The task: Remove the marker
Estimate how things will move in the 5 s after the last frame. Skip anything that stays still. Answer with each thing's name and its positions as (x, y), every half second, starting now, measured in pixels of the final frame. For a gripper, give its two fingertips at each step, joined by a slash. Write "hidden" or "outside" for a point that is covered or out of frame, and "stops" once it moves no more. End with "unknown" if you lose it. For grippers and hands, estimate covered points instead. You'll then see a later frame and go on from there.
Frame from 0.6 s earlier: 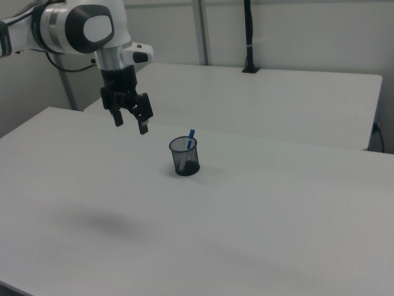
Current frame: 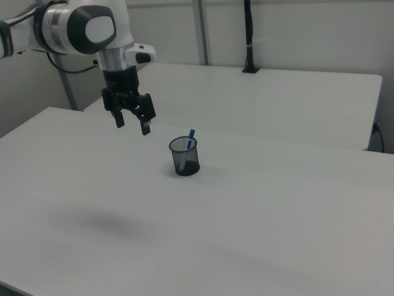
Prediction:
blue and white marker: (187, 150) (187, 150) (187, 150) (187, 150) (187, 150) (187, 150) (187, 150) (187, 150) (187, 149) (187, 147) (177, 147)
gripper: (147, 133)/(123, 126) (148, 131)/(125, 124) (156, 126)/(133, 120) (181, 126)/(159, 121) (201, 130)/(182, 124) (207, 135)/(191, 129) (201, 133)/(191, 129) (201, 132)/(191, 129) (199, 136)/(189, 134) (195, 134)/(192, 133) (191, 113)/(188, 112)

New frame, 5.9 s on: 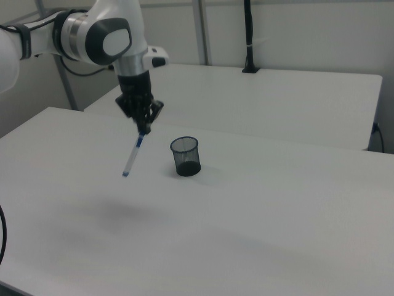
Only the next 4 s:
blue and white marker: (134, 153) (139, 176) (143, 199) (149, 216) (159, 220) (170, 222) (168, 222) stops
gripper: (148, 132)/(144, 131) (149, 175)/(144, 174) (156, 195)/(151, 194) (163, 199)/(159, 199) (176, 203)/(159, 201) (181, 183)/(156, 180) (161, 141)/(134, 137) (150, 130)/(125, 124) unknown

